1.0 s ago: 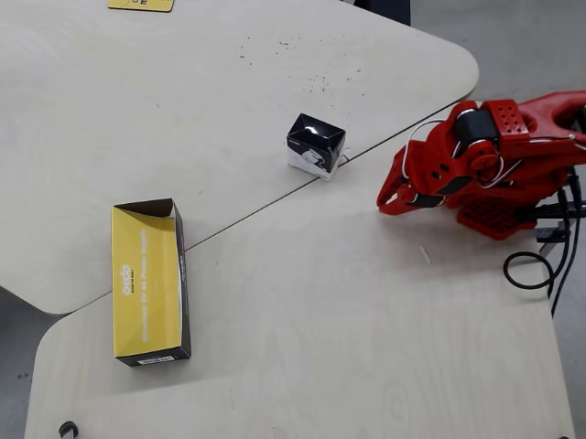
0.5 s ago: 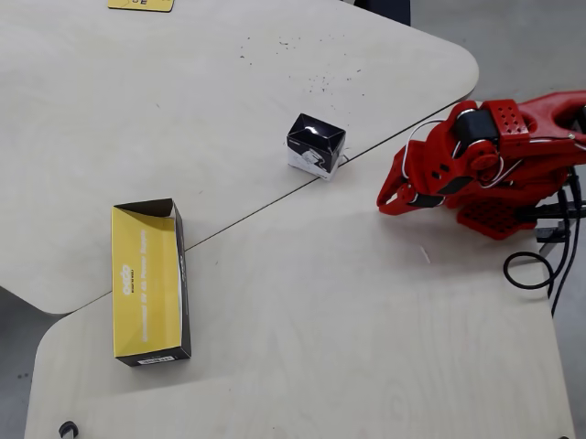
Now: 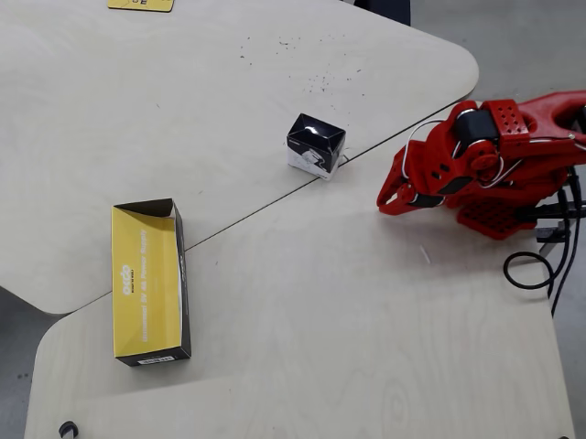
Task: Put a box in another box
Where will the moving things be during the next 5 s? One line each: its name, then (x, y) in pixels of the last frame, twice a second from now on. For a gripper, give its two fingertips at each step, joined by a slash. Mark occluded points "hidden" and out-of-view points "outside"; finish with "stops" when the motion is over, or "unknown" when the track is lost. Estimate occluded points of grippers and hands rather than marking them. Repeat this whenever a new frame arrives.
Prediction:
gripper: (379, 208)/(379, 208) (381, 214)/(381, 214) (378, 203)/(379, 208) (389, 136)/(385, 144) (371, 72)/(350, 77) (326, 50)/(295, 48) (306, 45)/(264, 64) (303, 69)/(276, 106) (320, 110)/(299, 149) (319, 128)/(302, 163) (317, 127)/(305, 148)

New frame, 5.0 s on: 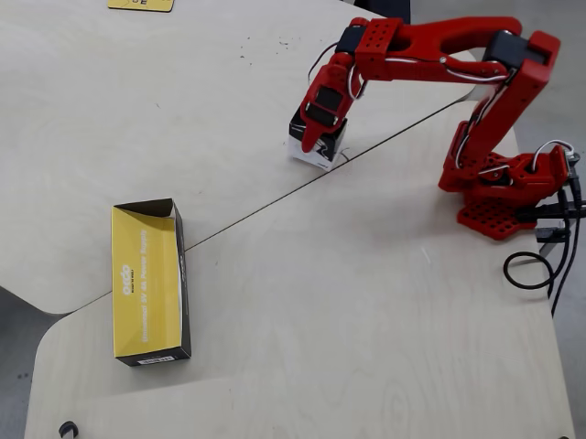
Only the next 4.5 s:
small black and white box: (318, 138) (254, 99) (204, 126) (167, 205) (158, 254) (159, 279) (160, 287) stops
gripper: (317, 127)/(305, 148) (258, 94)/(236, 106) (212, 128)/(185, 126) (174, 208)/(145, 205) (167, 258)/(137, 258) (174, 264)/(130, 270) (185, 230)/(134, 251) (284, 158)/(274, 174) (358, 171)/(358, 172) (385, 182)/(385, 182)

